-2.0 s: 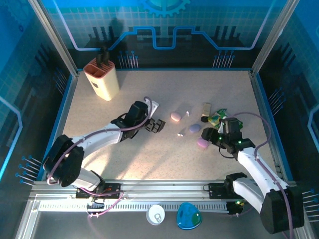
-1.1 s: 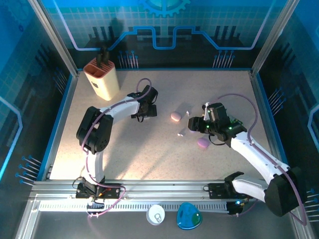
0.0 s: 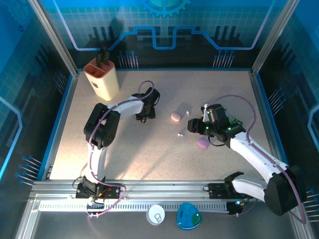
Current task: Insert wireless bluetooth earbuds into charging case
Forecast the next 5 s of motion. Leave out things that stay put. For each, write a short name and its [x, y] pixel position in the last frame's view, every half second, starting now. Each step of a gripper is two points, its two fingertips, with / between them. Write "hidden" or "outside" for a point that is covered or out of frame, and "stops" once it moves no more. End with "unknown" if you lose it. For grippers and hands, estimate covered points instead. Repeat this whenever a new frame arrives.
white earbud charging case: hidden hidden hidden [181, 121] [183, 122] [183, 122] [183, 122] [184, 122] [180, 128] [177, 134] [177, 134]
robot's left gripper: [142, 115]/[151, 115] [144, 113]/[152, 113] [170, 114]/[175, 120] [179, 117]/[183, 124] [180, 120]/[184, 127] [180, 120]/[184, 128] [179, 115]/[187, 132] [175, 116]/[181, 132] [177, 130]/[176, 142] [177, 133]/[176, 140] [178, 132]/[177, 138]
robot's right gripper: [190, 123]/[200, 125] [191, 122]/[201, 124] [191, 118]/[200, 120] [186, 117]/[193, 120] [183, 121]/[187, 123] [181, 122]/[185, 123] [185, 119]/[187, 119] [188, 117]/[189, 116] [181, 128]/[182, 126] [180, 133]/[180, 131] [180, 132]/[180, 130]

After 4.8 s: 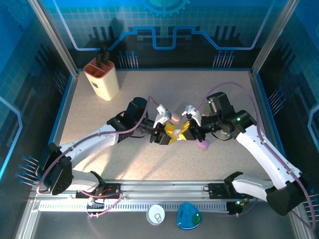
white earbud charging case: [177, 134] [177, 132] [178, 131] [175, 126] [171, 118] [166, 118] [160, 127] [158, 131] stops
robot's left gripper: [177, 132]/[176, 139] [177, 133]/[177, 137] [178, 131]/[177, 134] [176, 130]/[176, 133] [170, 118]/[170, 121] [167, 121]/[168, 124] [159, 128]/[160, 131] [158, 132]/[159, 135] stops
robot's right gripper: [180, 133]/[181, 130] [179, 131]/[179, 129] [180, 128]/[184, 121] [188, 110]/[194, 105] [192, 100]/[201, 101] [182, 115]/[191, 115] [173, 128]/[180, 124] [177, 132]/[183, 128] [178, 135]/[182, 132] [173, 139]/[178, 136] [183, 120]/[189, 118]

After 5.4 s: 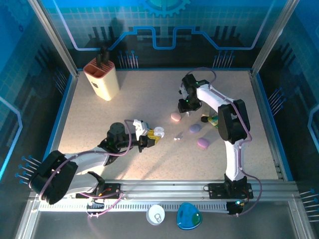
white earbud charging case: [159, 132] [159, 130] [158, 131] [158, 132] [158, 132] [159, 133] [159, 133] [159, 132] [160, 133] [162, 129] [167, 121]
white wireless earbud: [177, 139] [177, 139] [177, 139] [178, 138] [180, 138] [181, 138] [182, 138] [182, 138] [182, 139] [182, 130] hidden
robot's left gripper: [159, 134]/[160, 136] [159, 131]/[160, 134] [158, 133]/[159, 136] [158, 133]/[159, 136] [158, 134]/[159, 137] [159, 135]/[159, 137] [159, 135]/[160, 137] [160, 134]/[161, 137] [160, 134]/[161, 137] [162, 130]/[163, 132] [168, 123]/[169, 125]
robot's right gripper: [183, 111]/[189, 110] [176, 129]/[183, 126] [172, 139]/[177, 135] [176, 137]/[181, 134] [178, 136]/[182, 134] [178, 136]/[181, 134] [180, 135]/[183, 134] [179, 136]/[184, 135] [181, 136]/[184, 135] [181, 126]/[184, 125] [179, 111]/[181, 111]

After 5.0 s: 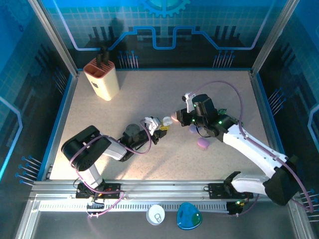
white earbud charging case: [167, 121] [168, 120] [168, 119] [168, 119] [168, 120] [168, 121] [168, 121] [168, 120] [169, 119] [171, 118] [172, 117]
robot's left gripper: [167, 123]/[169, 125] [169, 121]/[171, 124] [170, 121]/[171, 123] [170, 121]/[171, 123] [170, 122]/[172, 124] [170, 122]/[171, 124] [170, 122]/[171, 124] [169, 121]/[171, 124] [170, 119]/[172, 121] [171, 117]/[173, 119] [173, 118]/[174, 120]
robot's right gripper: [179, 111]/[181, 111] [171, 115]/[173, 114] [169, 116]/[171, 115] [170, 116]/[171, 115] [170, 117]/[172, 116] [170, 118]/[172, 117] [170, 118]/[172, 117] [170, 120]/[172, 119] [170, 119]/[175, 117] [178, 117]/[183, 116] [177, 117]/[181, 116]

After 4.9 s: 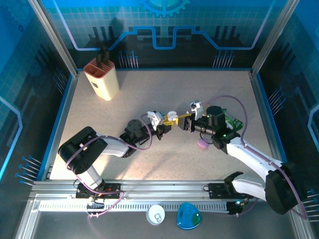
white earbud charging case: [172, 117] [172, 117] [171, 117] [167, 115] [161, 120] [162, 125] [164, 129] [165, 132] [165, 132] [166, 129] [167, 125]
white wireless earbud: [174, 118] [174, 118] [172, 117] [169, 116] [163, 120] [164, 125] [165, 130] [166, 133] [167, 134] [168, 131] [169, 126]
robot's left gripper: [173, 118]/[174, 120] [173, 118]/[174, 121] [173, 118]/[174, 121] [165, 116]/[167, 118] [161, 123]/[163, 125] [162, 128]/[163, 130] [164, 131]/[165, 134] [165, 133]/[166, 136] [165, 134]/[166, 137] [166, 129]/[167, 132] [168, 126]/[169, 129]
robot's right gripper: [178, 117]/[182, 116] [176, 119]/[181, 117] [173, 119]/[178, 117] [180, 114]/[186, 112] [186, 108]/[194, 108] [188, 109]/[195, 109] [187, 112]/[193, 112] [189, 112]/[192, 112] [190, 113]/[193, 113] [188, 105]/[191, 105] [176, 108]/[178, 106]

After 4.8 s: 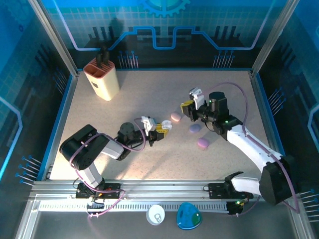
white earbud charging case: [166, 125] [167, 124] [166, 122] [165, 121] [165, 120] [165, 120] [165, 119] [164, 118] [164, 118] [164, 120] [164, 122]
white wireless earbud: [168, 126] [169, 126] hidden hidden hidden [167, 121] [167, 121] [166, 120] [166, 120] hidden hidden
robot's left gripper: [167, 127]/[168, 129] [168, 126]/[169, 129] [168, 124]/[169, 127] [167, 123]/[168, 125] [167, 122]/[168, 125] [166, 122]/[167, 124] [166, 121]/[167, 123] [166, 121]/[167, 123] [166, 121]/[167, 123] [165, 124]/[166, 126] [166, 125]/[167, 128]
robot's right gripper: [183, 104]/[185, 103] [170, 114]/[171, 112] [168, 117]/[170, 115] [168, 118]/[169, 115] [166, 122]/[168, 118] [167, 125]/[171, 116] [166, 121]/[174, 110] [168, 119]/[176, 109] [171, 117]/[179, 108] [170, 114]/[175, 108] [166, 122]/[168, 116]

